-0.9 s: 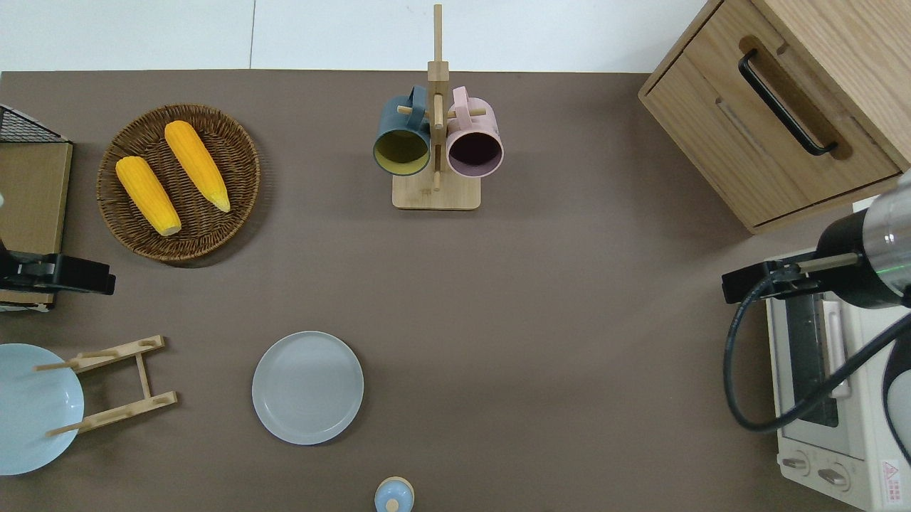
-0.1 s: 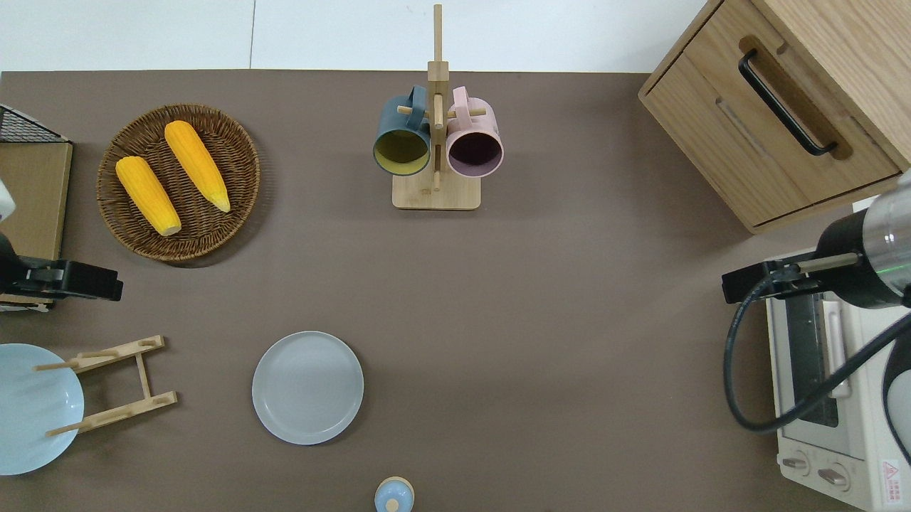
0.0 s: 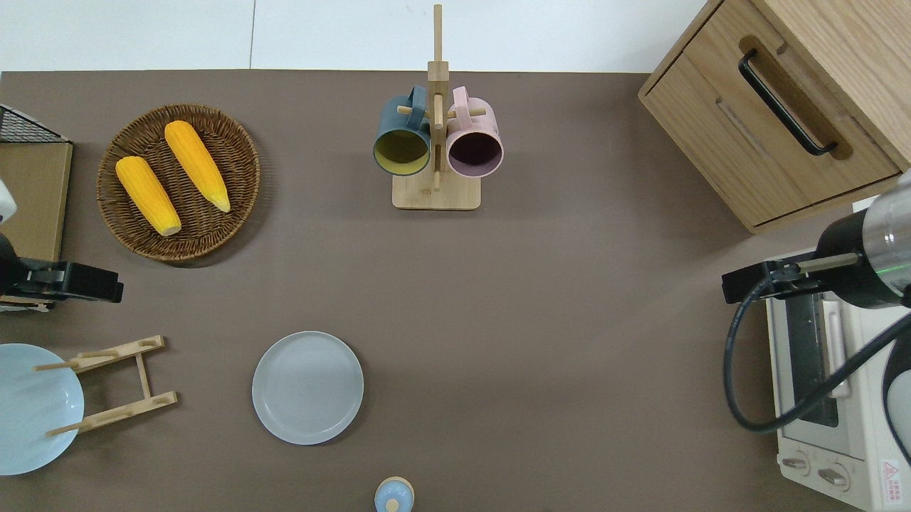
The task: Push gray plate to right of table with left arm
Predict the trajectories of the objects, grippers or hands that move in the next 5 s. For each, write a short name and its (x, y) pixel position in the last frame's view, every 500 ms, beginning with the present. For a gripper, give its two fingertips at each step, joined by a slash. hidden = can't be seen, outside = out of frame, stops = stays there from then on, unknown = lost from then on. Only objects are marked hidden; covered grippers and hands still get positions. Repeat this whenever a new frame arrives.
gray plate: (307, 387) (307, 387) (307, 387) (307, 387) (307, 387) (307, 387) (307, 383) (307, 379) (309, 375) (342, 367) (408, 366)
robot's left gripper: (118, 294)/(39, 292) (141, 311)/(66, 308) (201, 345)/(134, 346) (238, 356)/(179, 360) (253, 365)/(199, 370) (271, 370)/(218, 375) (281, 373)/(232, 377) (266, 373)/(253, 374) (264, 373)/(258, 373) (295, 372)/(293, 372) (357, 372)/(355, 373)

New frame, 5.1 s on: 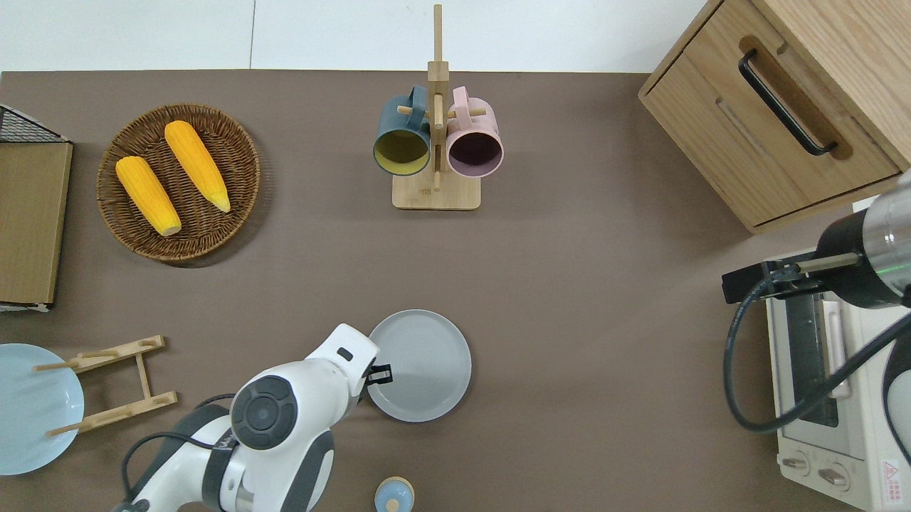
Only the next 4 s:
gray plate: (417, 366) (479, 361) (541, 357) (599, 353) stops
robot's left gripper: (368, 373)/(366, 374) (458, 375)/(456, 376) (524, 372)/(522, 372) (554, 371)/(550, 372) (565, 363)/(527, 376) (527, 332)/(482, 345) (435, 324)/(381, 333) (335, 305)/(278, 308) (239, 275)/(175, 277)

